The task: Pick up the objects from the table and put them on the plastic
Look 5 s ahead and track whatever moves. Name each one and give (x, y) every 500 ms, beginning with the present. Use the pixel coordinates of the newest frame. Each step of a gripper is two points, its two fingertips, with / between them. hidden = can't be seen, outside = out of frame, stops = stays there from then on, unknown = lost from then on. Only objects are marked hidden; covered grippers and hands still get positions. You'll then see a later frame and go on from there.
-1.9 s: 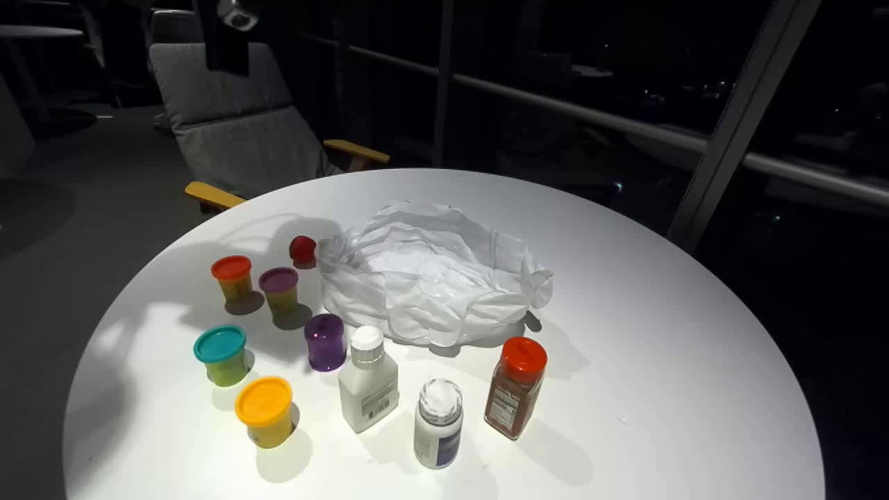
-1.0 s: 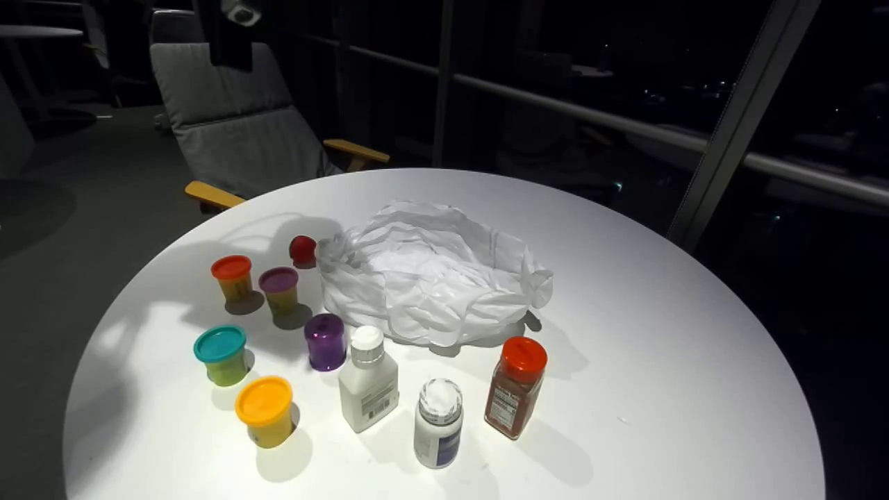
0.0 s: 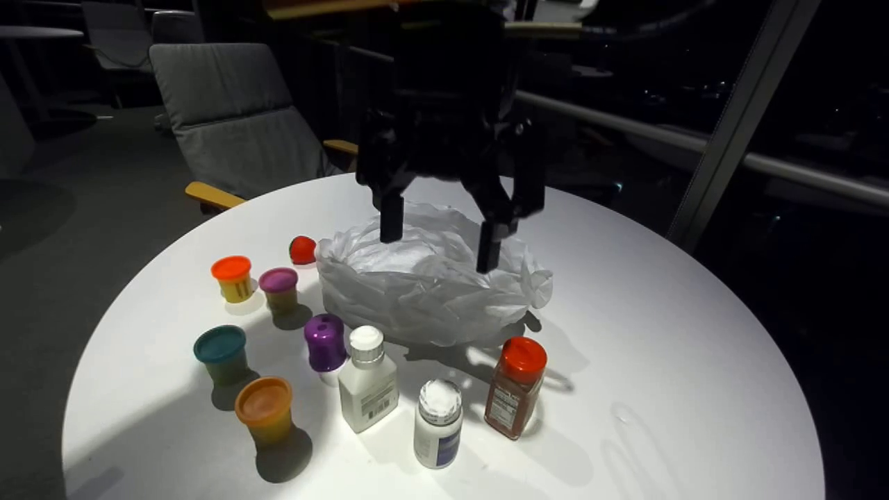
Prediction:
red-capped spice jar: (515, 387) (515, 387) (515, 387) (517, 386) (536, 364) (470, 214) (435, 236) (458, 249) stops
gripper: (489, 270)/(398, 244) (529, 355)/(446, 321) (563, 376)/(481, 341) (546, 387)/(499, 366) (562, 361)/(516, 341) (488, 189)/(448, 176) (450, 227)/(425, 212) (469, 252)/(450, 238) (481, 238)/(451, 217) (484, 214)/(450, 186) (462, 245)/(428, 209)

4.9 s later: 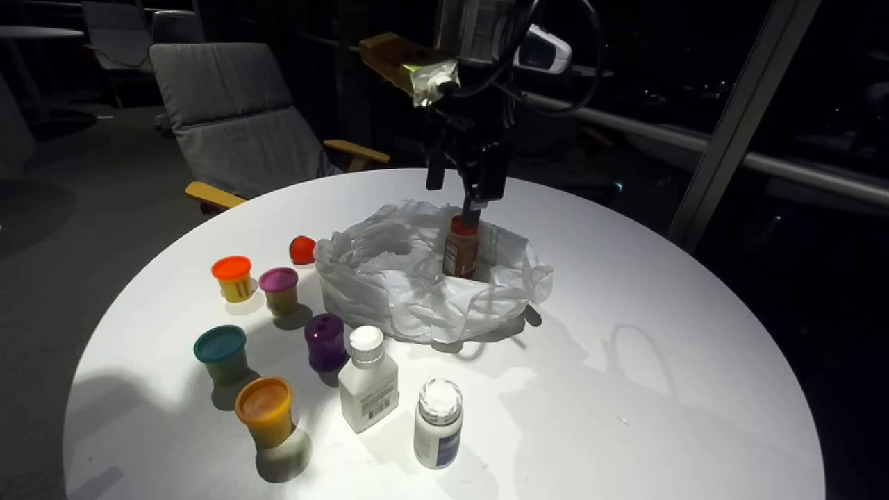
square white bottle: (368, 381) (368, 381) (368, 381) (368, 381) (372, 379) (385, 372) (398, 340) (413, 295) (427, 251) (454, 254) (477, 267)
gripper: (470, 225)/(437, 192) (437, 333)/(398, 284) (389, 372)/(347, 309) (374, 356)/(330, 295) (365, 361)/(336, 322) (386, 350)/(369, 329) (391, 305)/(371, 288) (390, 188)/(372, 173) (426, 209)/(412, 194) (471, 227)/(459, 213) (490, 260)/(479, 245)

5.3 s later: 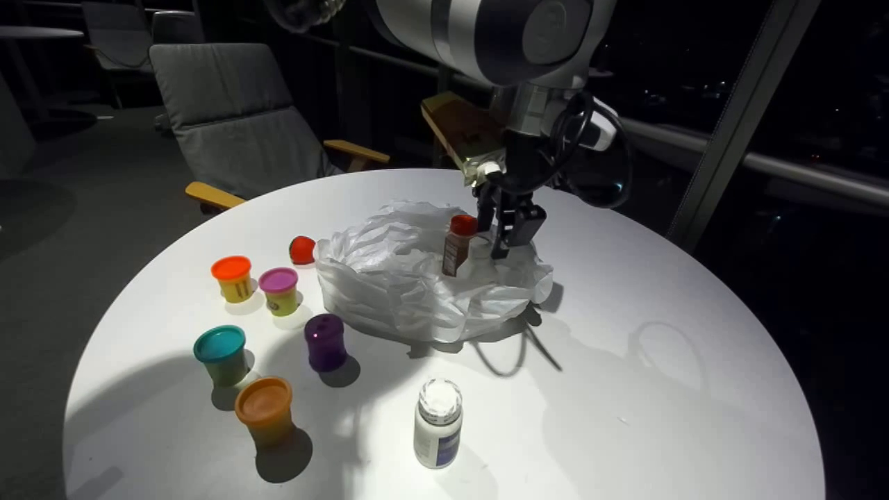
white pill bottle with blue label: (438, 424) (438, 424) (438, 424) (438, 424) (438, 424) (443, 435) (442, 385) (407, 261) (401, 227) (419, 234) (424, 237)
gripper: (500, 258)/(484, 233) (497, 223)/(463, 183) (471, 320)/(421, 266) (491, 400)/(436, 337) (479, 441)/(425, 373) (461, 442)/(433, 403) (460, 401)/(437, 364) (410, 231)/(390, 214) (413, 223)/(396, 211) (432, 233)/(418, 221) (443, 230)/(423, 214)

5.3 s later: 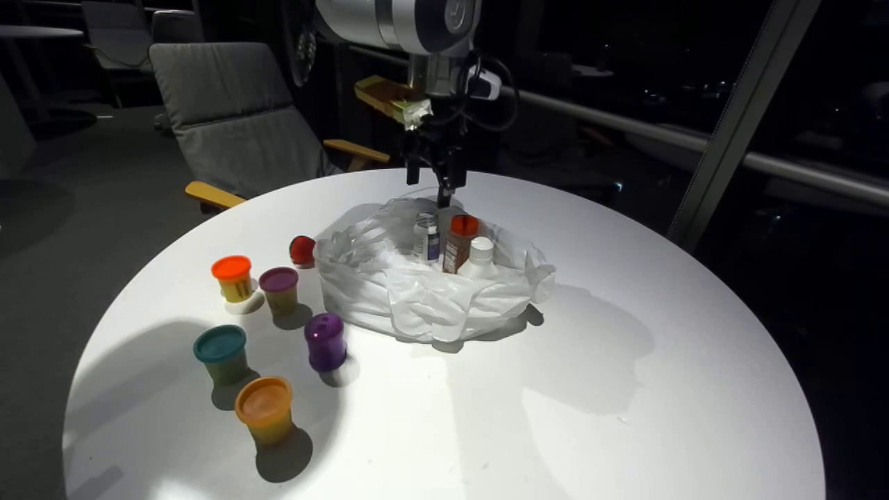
purple shaker: (325, 342) (325, 342) (325, 342) (325, 342) (325, 342) (325, 342) (335, 339) (353, 317) (379, 293) (406, 268) (422, 261)
gripper: (443, 207)/(415, 186) (407, 184)/(375, 165) (379, 252)/(347, 223) (360, 359)/(321, 314) (350, 352)/(309, 309) (337, 350)/(302, 316) (340, 338)/(318, 316) (360, 317)/(337, 296) (373, 217)/(349, 203) (410, 239)/(391, 224) (435, 268)/(419, 252)

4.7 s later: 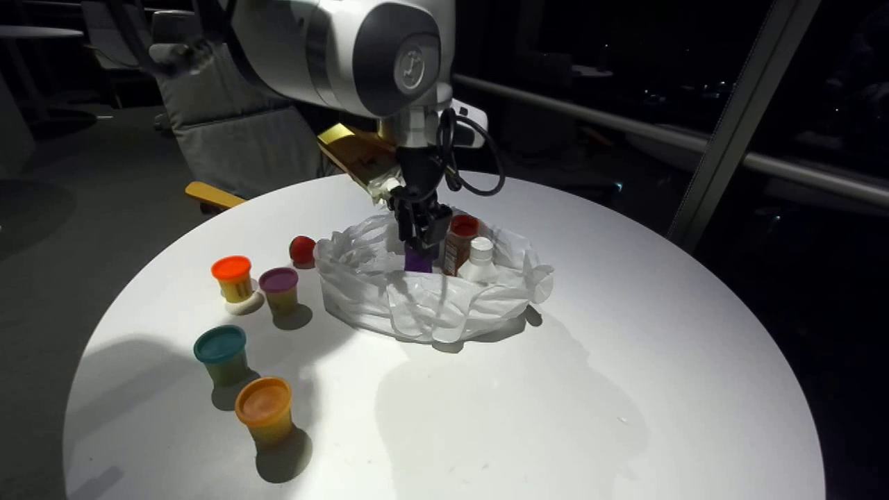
play dough tub with yellow-orange lid: (265, 412) (265, 412) (265, 412) (265, 412) (265, 412) (265, 413) (266, 415) (267, 417) (303, 350) (342, 279) (379, 232)
gripper: (424, 256)/(407, 240) (437, 268)/(420, 249) (410, 241)/(379, 211) (336, 266)/(307, 231) (277, 366)/(264, 297) (277, 422)/(268, 343) (278, 453)/(268, 376) (281, 443)/(277, 397) (297, 401)/(293, 364) (347, 233)/(336, 211) (397, 251)/(386, 231)

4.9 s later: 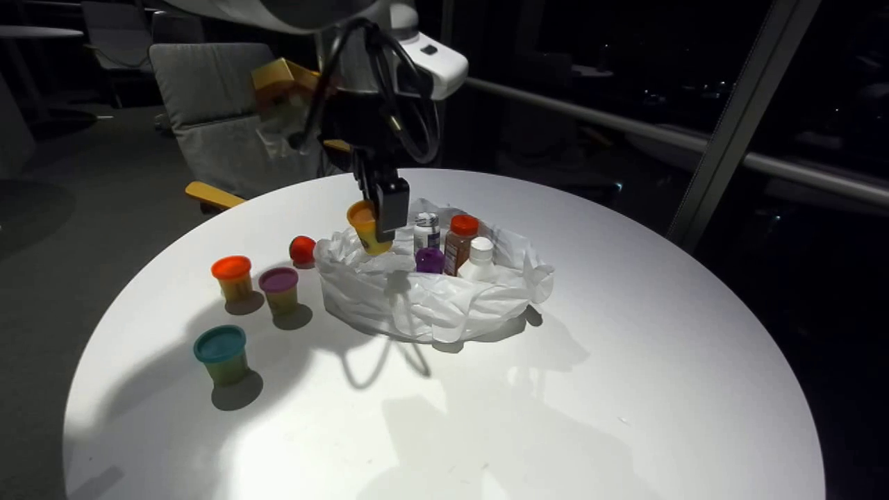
play dough tub with yellow-orange lid: (371, 226) (400, 246) (414, 274) (418, 288) stops
play dough tub with teal lid: (222, 356) (222, 356) (222, 356) (222, 356) (222, 356) (222, 356) (222, 356) (222, 356) (222, 356) (257, 300) (291, 245)
gripper: (386, 240)/(375, 219) (418, 261)/(408, 240) (422, 292)/(414, 270) (437, 279)/(418, 242) (363, 250)/(338, 210) (258, 272)/(222, 242) (228, 322)/(191, 288) (236, 355)/(198, 316) (233, 377)/(201, 341) (252, 365)/(234, 342) (287, 264)/(270, 248)

